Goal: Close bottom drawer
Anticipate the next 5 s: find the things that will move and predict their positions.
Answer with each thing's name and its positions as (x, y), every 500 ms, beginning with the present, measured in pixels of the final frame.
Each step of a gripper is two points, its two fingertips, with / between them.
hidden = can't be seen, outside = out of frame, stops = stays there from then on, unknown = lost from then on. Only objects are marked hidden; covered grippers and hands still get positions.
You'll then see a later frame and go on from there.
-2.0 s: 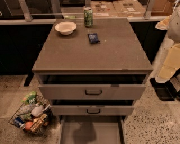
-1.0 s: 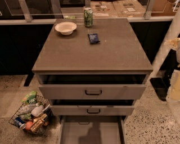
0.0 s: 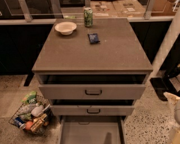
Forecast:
robot gripper with yellow fingers: (164, 94)/(167, 143) (158, 96)/(158, 143) (151, 99)/(149, 143) (144, 108)/(143, 143) (137, 116)/(137, 143) (136, 117)/(136, 143) (134, 119)/(134, 143) (138, 128)/(138, 143) (136, 134)/(136, 143) (131, 139)/(131, 143) (126, 140)/(127, 143)

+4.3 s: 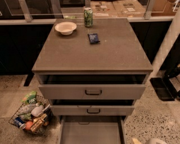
robot gripper with yellow fingers: (132, 138)/(133, 143) (128, 139)/(128, 143) (123, 140)/(124, 143) (120, 141)/(121, 143) outside outside outside outside outside outside outside

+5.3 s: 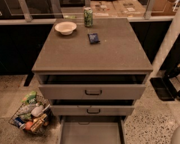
grey drawer with black handle: (92, 133) (92, 133) (92, 133) (92, 133) (92, 133) (92, 133) (92, 132) (92, 130) (92, 129) (92, 128) (92, 126)

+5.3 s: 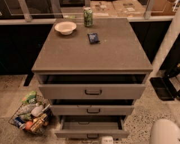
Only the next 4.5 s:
grey drawer with black handle: (92, 124) (92, 122) (92, 121) stops
robot gripper with yellow fingers: (100, 137)/(101, 143) (101, 132)/(101, 143) (101, 130)/(102, 142) (101, 129)/(102, 141) stops

